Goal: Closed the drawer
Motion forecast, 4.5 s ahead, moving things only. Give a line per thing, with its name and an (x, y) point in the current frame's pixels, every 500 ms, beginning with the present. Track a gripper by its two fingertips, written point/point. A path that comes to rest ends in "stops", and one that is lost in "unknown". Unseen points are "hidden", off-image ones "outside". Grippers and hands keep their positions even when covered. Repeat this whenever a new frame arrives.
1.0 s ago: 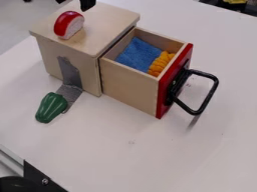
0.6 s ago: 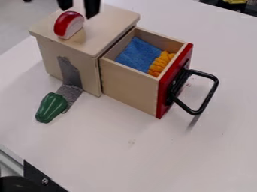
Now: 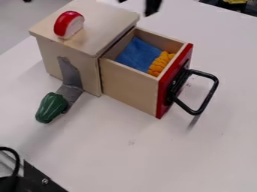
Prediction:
wooden drawer with red front: (147, 72) (148, 72) (151, 72) (154, 72) (153, 70) (145, 68) (139, 72) (119, 62) (102, 57) (94, 53)
black robot gripper: (120, 2)/(147, 16) (187, 27)/(215, 46) (192, 58)/(215, 74) (198, 89)/(215, 102) (195, 112)/(204, 119) (188, 110)/(196, 116) (190, 111)/(198, 116) (169, 96)/(177, 102) (150, 90)/(158, 95) (135, 81)/(150, 88)

